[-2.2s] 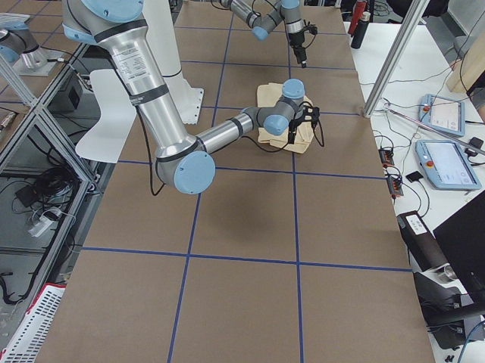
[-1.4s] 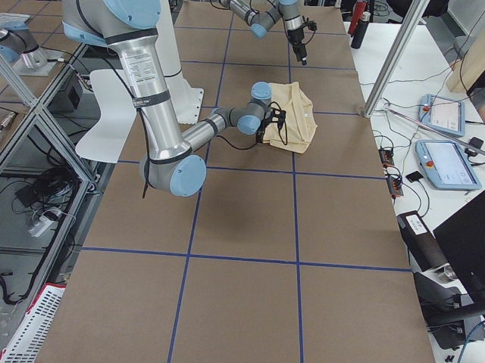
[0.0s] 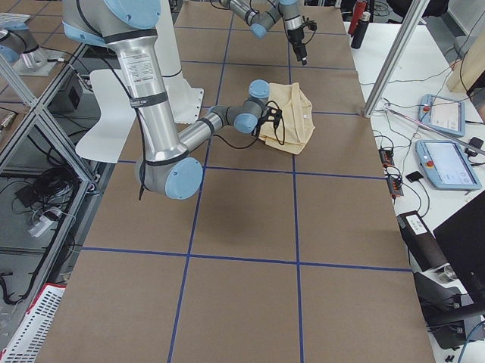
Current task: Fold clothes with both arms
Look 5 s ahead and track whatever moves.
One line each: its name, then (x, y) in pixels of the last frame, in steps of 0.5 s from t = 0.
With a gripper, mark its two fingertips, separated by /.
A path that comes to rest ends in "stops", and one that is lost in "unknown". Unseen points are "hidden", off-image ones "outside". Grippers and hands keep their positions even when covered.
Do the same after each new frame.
pale yellow shirt: (285, 118) (262, 120) (245, 122) (236, 125) (231, 128) stops
robot's left gripper: (299, 62)/(304, 66) (299, 62)/(303, 66) (298, 62)/(303, 66) (298, 62)/(303, 66) (292, 65)/(296, 69) (263, 77)/(265, 81) (242, 89)/(246, 94) (237, 91)/(241, 97) (234, 94)/(236, 99) (234, 97)/(235, 99) (236, 97)/(236, 97)
robot's right gripper: (255, 133)/(255, 133) (227, 119)/(227, 119) (207, 116)/(206, 117) (195, 124)/(195, 124) (199, 121)/(197, 127) (229, 107)/(223, 122) (250, 99)/(244, 115) (254, 99)/(248, 115) stops

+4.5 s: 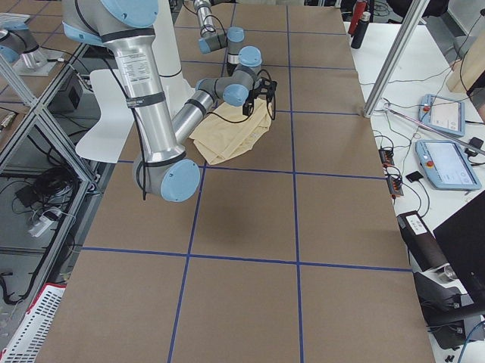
pale yellow shirt: (230, 128) (232, 127) (234, 126) (244, 123) (254, 119) (264, 116) (269, 115) stops
robot's left gripper: (234, 97)/(235, 99) (236, 97)/(236, 98) (246, 96)/(246, 96) (262, 98)/(262, 98) (281, 96)/(281, 96) (297, 99)/(297, 99) (303, 99)/(303, 99) (305, 95)/(308, 96) (299, 82)/(304, 85) (291, 68)/(294, 72) (289, 63)/(292, 68)
robot's right gripper: (254, 99)/(248, 115) (255, 101)/(249, 117) (255, 100)/(249, 116) (255, 100)/(249, 116) (255, 100)/(249, 116) (256, 100)/(250, 116) (257, 101)/(251, 117) (257, 100)/(252, 117) (254, 101)/(253, 117) (251, 107)/(253, 120) (247, 115)/(250, 126)

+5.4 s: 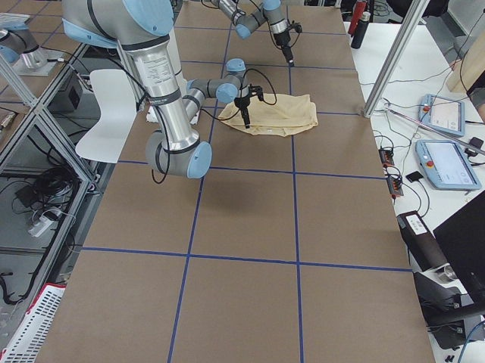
robot's right gripper: (244, 119)/(247, 129) (243, 123)/(246, 131) (241, 125)/(243, 132) (240, 132)/(243, 139) (242, 120)/(245, 128) (239, 116)/(243, 123) (236, 116)/(240, 123) (235, 119)/(239, 125) (234, 120)/(238, 127) (237, 123)/(241, 129) (238, 127)/(242, 133)

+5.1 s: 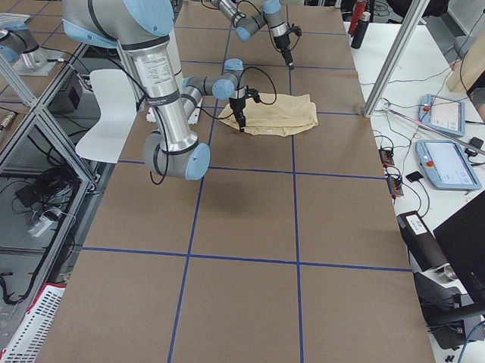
robot's right gripper: (238, 128)/(242, 135) (242, 120)/(246, 127) (252, 113)/(255, 121) (257, 117)/(260, 124) (256, 119)/(259, 127) (255, 120)/(257, 125) (255, 122)/(255, 123) (255, 122)/(255, 122) (252, 127)/(252, 127) (252, 129)/(253, 131) (265, 116)/(269, 126)

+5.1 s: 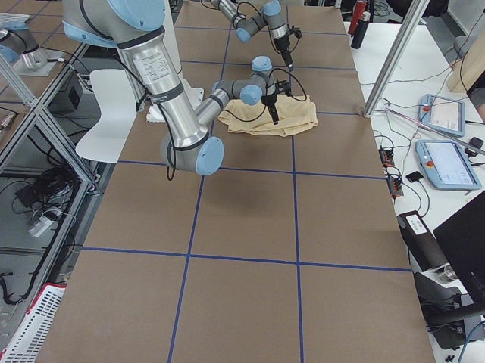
robot's right gripper: (272, 112)/(276, 124) (289, 112)/(294, 122) (288, 116)/(294, 128) (286, 119)/(291, 131) (288, 119)/(294, 130) (291, 121)/(296, 132) (297, 129)/(303, 140) (302, 128)/(309, 139) (295, 118)/(301, 130) (286, 121)/(293, 133) (285, 128)/(291, 139)

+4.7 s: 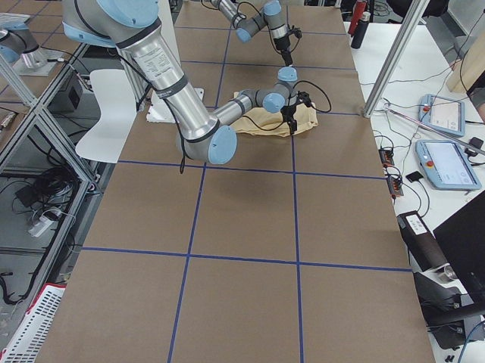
robot's right gripper: (285, 124)/(291, 135) (288, 130)/(294, 141) (292, 133)/(299, 145) (294, 126)/(301, 138) (293, 130)/(300, 142) (297, 125)/(303, 137) (299, 117)/(303, 128) (300, 121)/(302, 127) (299, 127)/(301, 131) (300, 130)/(300, 130) (306, 132)/(306, 132)

